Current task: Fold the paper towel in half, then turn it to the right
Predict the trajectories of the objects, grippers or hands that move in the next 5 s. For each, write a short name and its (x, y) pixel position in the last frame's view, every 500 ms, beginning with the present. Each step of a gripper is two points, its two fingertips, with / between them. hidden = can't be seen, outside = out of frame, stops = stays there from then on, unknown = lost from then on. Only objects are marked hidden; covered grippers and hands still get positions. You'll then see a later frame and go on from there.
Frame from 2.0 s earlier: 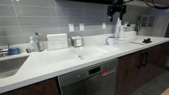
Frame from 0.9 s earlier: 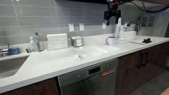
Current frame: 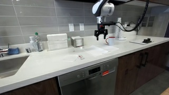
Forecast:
gripper: (104, 39)/(98, 40) (103, 41)/(97, 42) (103, 42)/(97, 44) (101, 45)/(95, 46) (99, 47)/(96, 47) (99, 47)/(96, 48) (97, 47)/(97, 47) (98, 45)/(97, 46) (100, 47)/(95, 48) (100, 48)/(95, 49) (98, 48)/(96, 48)

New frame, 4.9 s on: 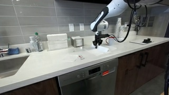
white paper towel: (100, 49) (100, 49) (100, 45) (97, 42) (98, 43) (98, 46) (97, 47) (97, 49) stops
gripper: (99, 48)/(96, 48) (98, 46)/(97, 46) (99, 39)/(99, 39) (96, 34)/(96, 34) (98, 34)/(98, 33) (99, 41)/(99, 41) (99, 43)/(99, 42) (102, 43)/(101, 43) (103, 41)/(98, 42) (99, 43)/(94, 43) (96, 44)/(94, 44)

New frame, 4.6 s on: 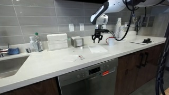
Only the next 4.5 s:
gripper: (98, 43)/(94, 43) (95, 45)/(94, 45) (94, 47)/(94, 47) (95, 47)/(94, 47) (96, 48)/(96, 48) (98, 48)/(98, 48) (100, 47)/(100, 47) (100, 47)/(100, 47) (102, 47)/(100, 47) (107, 40)/(101, 39)

